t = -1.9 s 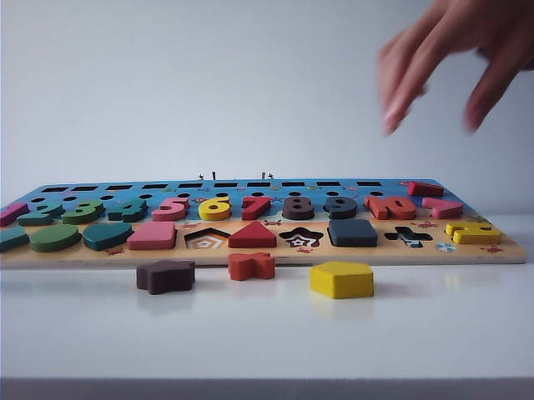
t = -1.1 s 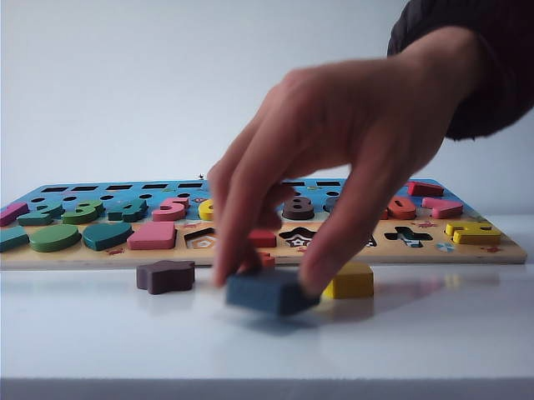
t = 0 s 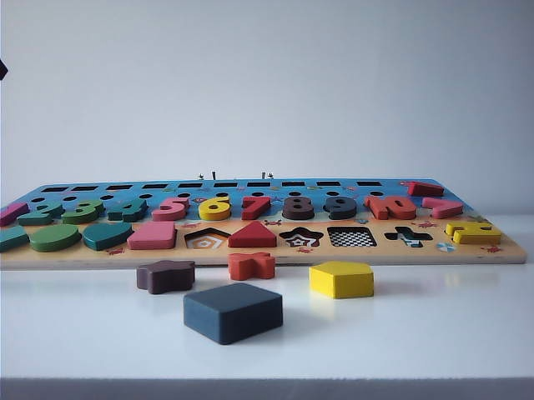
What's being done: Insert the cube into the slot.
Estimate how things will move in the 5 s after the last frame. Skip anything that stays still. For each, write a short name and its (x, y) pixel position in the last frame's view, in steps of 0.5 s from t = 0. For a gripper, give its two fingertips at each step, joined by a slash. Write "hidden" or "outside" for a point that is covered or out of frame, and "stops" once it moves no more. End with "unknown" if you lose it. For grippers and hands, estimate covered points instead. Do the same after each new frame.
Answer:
robot's left gripper: (3, 82)/(3, 82) (40, 68)/(40, 68) (52, 21)/(52, 21) (66, 34)/(66, 34) (93, 41)/(93, 41) (98, 57)/(98, 57) (92, 64)/(92, 64) (103, 53)/(103, 53) (108, 51)/(108, 51) (108, 50)/(108, 50) (115, 47)/(115, 47)
robot's right gripper: outside outside outside outside/(524, 7) (505, 21)/(512, 76) (348, 106)/(400, 142) (232, 156)/(310, 191) (191, 255)/(303, 266) (155, 284)/(280, 286) (163, 320)/(285, 309) (184, 322)/(277, 312)

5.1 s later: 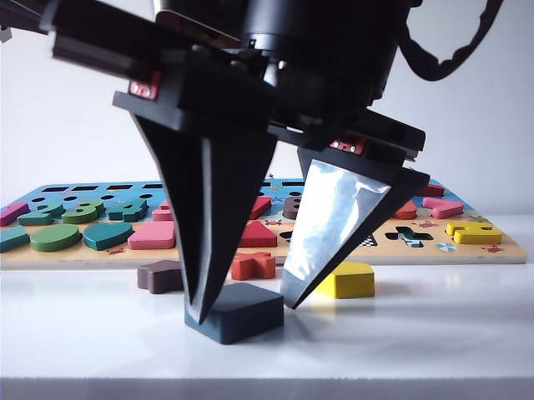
dark blue square block: (234, 312) (234, 297) (251, 232) (314, 124) (365, 127) (373, 160) (359, 186) (350, 209) (352, 218) (352, 221) (350, 226)
robot's left gripper: (115, 47)/(115, 47) (115, 47)/(115, 47) (115, 47)/(115, 47) (115, 47)/(115, 47) (118, 45)/(118, 45) (118, 45)/(118, 45) (118, 45)/(118, 45) (118, 45)/(118, 45) (126, 40)/(126, 40) stops
robot's right gripper: (186, 321)/(278, 310) (200, 324)/(263, 315) (170, 166)/(224, 176) (282, 99)/(319, 104) (363, 125)/(397, 131) (339, 184)/(374, 192) (322, 183)/(357, 193) (323, 209)/(359, 217) (327, 219)/(364, 226) (331, 224)/(368, 231) (326, 226)/(363, 233)

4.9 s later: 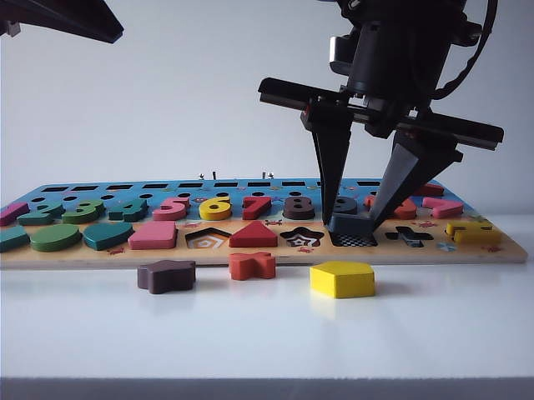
dark blue square block: (350, 225) (350, 227) (352, 230) (357, 231) (360, 231) stops
robot's right gripper: (326, 225)/(363, 233) (326, 229)/(363, 236) (320, 232)/(374, 242) (322, 230)/(381, 241) (326, 214)/(384, 225) (314, 174)/(326, 179) (312, 200)/(312, 200) (324, 220)/(324, 220) (339, 227)/(339, 227) (279, 138)/(279, 138) (330, 81)/(330, 81)

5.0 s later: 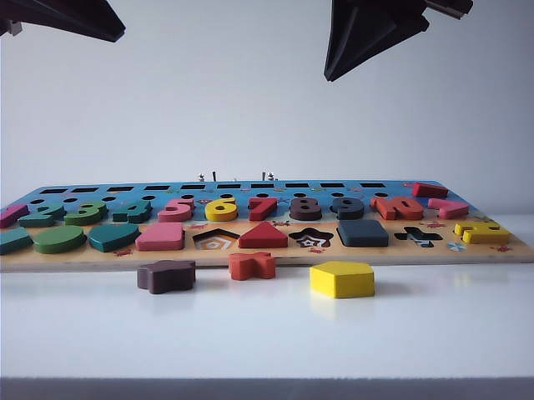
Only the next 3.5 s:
robot's left gripper: (128, 38)/(128, 38) (129, 37)/(129, 37) (133, 34)/(133, 34) (142, 30)/(142, 30) (132, 25)/(132, 25) (90, 13)/(90, 13) (56, 13)/(56, 13) outside
robot's right gripper: (331, 81)/(331, 81) (428, 110)/(428, 110) (507, 111)/(507, 111) outside outside outside outside outside

